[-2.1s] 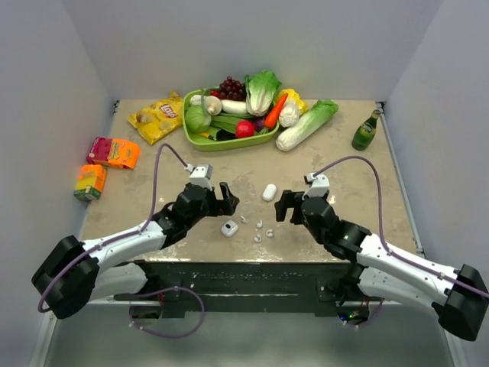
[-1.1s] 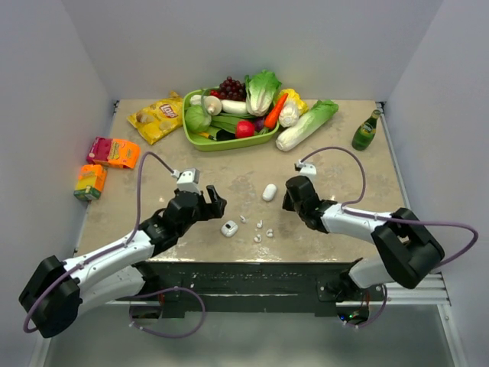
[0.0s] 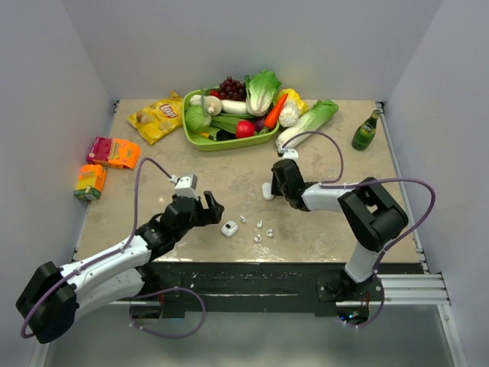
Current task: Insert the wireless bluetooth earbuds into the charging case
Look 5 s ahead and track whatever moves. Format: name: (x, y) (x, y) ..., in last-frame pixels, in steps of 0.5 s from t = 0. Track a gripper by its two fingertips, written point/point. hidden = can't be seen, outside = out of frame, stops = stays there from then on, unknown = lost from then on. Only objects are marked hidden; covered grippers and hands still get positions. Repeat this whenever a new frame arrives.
robot's left gripper: (202, 208)/(222, 207) (202, 210)/(222, 209) (203, 208)/(226, 209) (239, 187)/(261, 196) (249, 183)/(268, 198) (251, 185)/(269, 200) (252, 187)/(270, 202) (254, 185)/(272, 200) (253, 186)/(271, 200) (256, 188)/(270, 200) (247, 190)/(262, 201)
robot's right gripper: (274, 184)/(274, 184) (265, 182)/(266, 182) (271, 164)/(285, 163) (287, 177)/(301, 176) (288, 185)/(302, 183) stops

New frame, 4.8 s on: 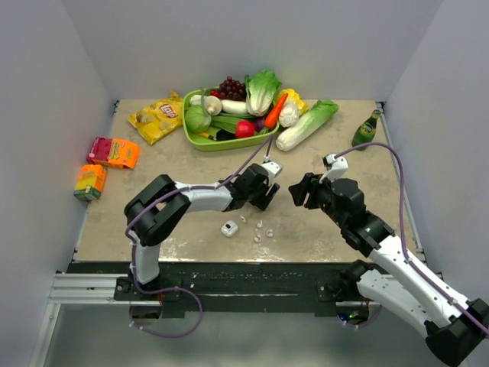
white oval charging case: hidden hidden (259, 188) (255, 202) (249, 210) (243, 218) (246, 220) (248, 219) (248, 218) (246, 214) (246, 213)
robot's left gripper: (254, 190)/(268, 200) (249, 176)/(265, 186) (257, 179)/(269, 191) (252, 195)/(262, 211) (246, 205)/(256, 221) (239, 212)/(249, 229) (243, 209)/(253, 229) (245, 208)/(255, 228) (244, 207)/(255, 227) (242, 203)/(254, 224) (241, 203)/(253, 223)
robot's right gripper: (290, 187)/(304, 186) (289, 181)/(304, 180) (289, 180)/(303, 178) (285, 179)/(299, 176) (279, 177)/(301, 174) (255, 195)/(275, 185) (245, 211)/(262, 198) (244, 212)/(260, 200) (247, 209)/(263, 198) (252, 204)/(268, 194) (246, 209)/(258, 200)

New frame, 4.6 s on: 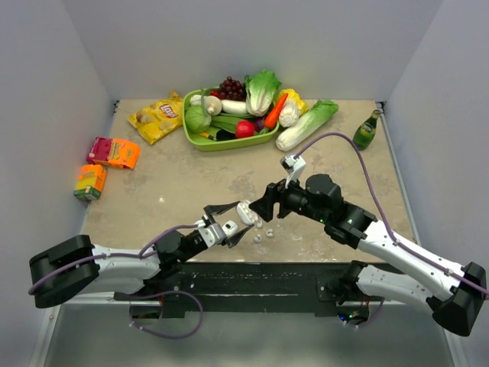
white oval charging case: (246, 213) (246, 213) (246, 213) (246, 213) (246, 213) (251, 208) (262, 196) (262, 208) (260, 216) stops
robot's left gripper: (241, 203)/(253, 223) (241, 203)/(253, 223) (241, 203)/(253, 224) (241, 203)/(253, 223) (241, 203)/(253, 224) (244, 200)/(257, 220) (245, 195)/(264, 219) (253, 204)/(260, 231) (262, 210)/(265, 233) (264, 215)/(266, 231) (264, 216)/(266, 230)
robot's right gripper: (250, 205)/(265, 195) (247, 209)/(258, 202) (249, 207)/(258, 202) (249, 206)/(253, 203) (248, 207)/(251, 205) (255, 203)/(255, 203) (265, 187)/(266, 187) (264, 197)/(265, 197) (262, 207)/(262, 206) stops

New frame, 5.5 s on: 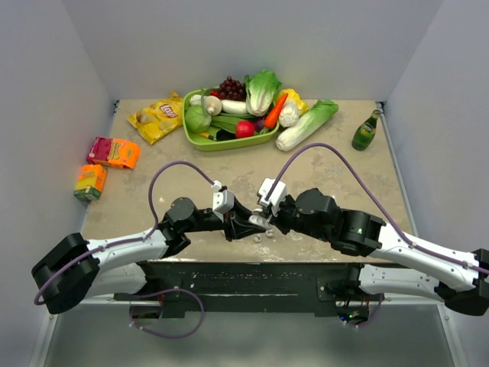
white oval charging case: (259, 219) (257, 218) (239, 216) stops
robot's left gripper: (265, 221)/(265, 227) (263, 219)/(264, 226) (242, 217)/(244, 223) stops
robot's right gripper: (261, 210)/(261, 209) (257, 211)/(264, 201) (273, 204)/(284, 200) (264, 228)/(272, 225) (258, 235)/(267, 230) (259, 234)/(267, 229) (260, 234)/(268, 230) (265, 235)/(272, 232) (269, 233)/(271, 232) (263, 220)/(265, 219) (264, 232)/(269, 230)

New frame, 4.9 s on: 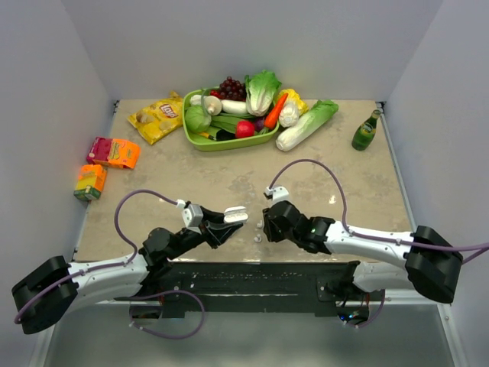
white earbud: (258, 239) hidden hidden (256, 236) (256, 234) (256, 233) (256, 233) (256, 233) (256, 233) (257, 229) (259, 224)
robot's right gripper: (264, 230)/(269, 228) (260, 243)/(264, 241) (259, 242)/(263, 241) (258, 238)/(262, 237) (261, 233)/(265, 231) (261, 230)/(268, 228) (255, 233)/(263, 231) (257, 233)/(265, 231) (256, 234)/(264, 232) (252, 233)/(259, 231) (254, 232)/(255, 231)

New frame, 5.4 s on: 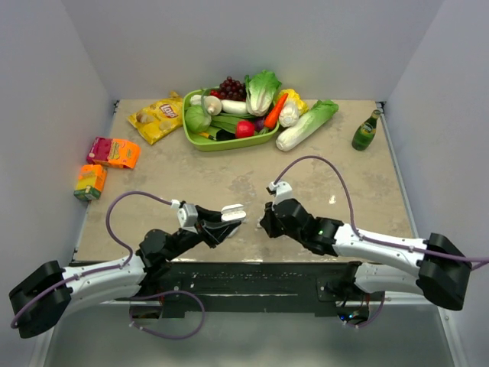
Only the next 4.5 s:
white oval charging case: (233, 213) (237, 223) (243, 224) (250, 226) (251, 235) (251, 234) (249, 234) (249, 234) (249, 234) hidden
white earbud: (261, 220) (265, 214) (262, 216) (260, 220) (258, 228) (258, 232) hidden hidden hidden hidden
robot's left gripper: (237, 214)/(240, 220) (238, 225)/(242, 231) (254, 213)/(257, 219) (247, 228)/(249, 235) (252, 238)/(251, 246) (252, 235)/(251, 242) (252, 235)/(251, 243) (251, 235)/(250, 243) (252, 235)/(251, 243) (255, 229)/(254, 237)
robot's right gripper: (261, 222)/(262, 222) (268, 214)/(268, 214) (264, 222)/(265, 221) (261, 222)/(261, 221) (261, 227)/(261, 226) (258, 234)/(258, 233) (255, 236)/(255, 235) (252, 235)/(252, 234) (250, 236)/(251, 231) (250, 235)/(254, 223)

